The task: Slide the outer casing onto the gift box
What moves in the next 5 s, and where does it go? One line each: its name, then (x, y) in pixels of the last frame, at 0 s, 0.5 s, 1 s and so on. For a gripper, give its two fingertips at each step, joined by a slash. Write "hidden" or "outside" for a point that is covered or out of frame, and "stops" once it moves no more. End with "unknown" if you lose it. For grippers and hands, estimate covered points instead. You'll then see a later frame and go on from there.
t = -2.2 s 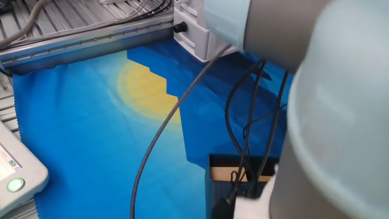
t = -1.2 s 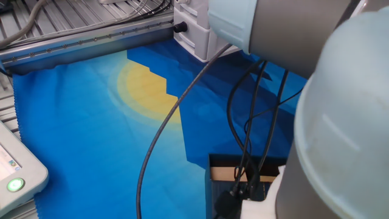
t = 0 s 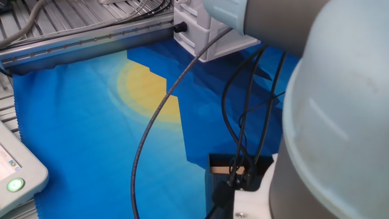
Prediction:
dark blue outer casing with ribbon bow: (265, 212) (265, 210) (264, 209) (264, 207) (263, 204) (263, 201) (263, 199) (262, 197) (262, 194) (261, 192) (261, 190)

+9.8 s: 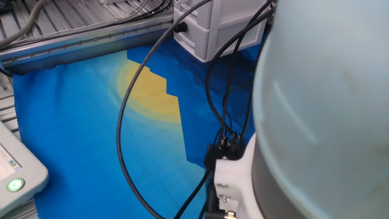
robot gripper: outside outside outside outside outside (241, 198)/(250, 198) (236, 169)/(244, 170) (225, 158)/(232, 159) (213, 152)/(221, 152) (209, 151)/(218, 151) (208, 149)/(217, 149)

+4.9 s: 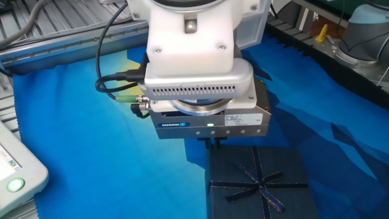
robot gripper: (208, 149)/(218, 149) (206, 149)/(215, 148) (204, 150)/(214, 149) (204, 151)/(213, 150) (216, 158)/(224, 158) (220, 177)/(229, 178) (222, 206)/(232, 209) outside outside outside outside

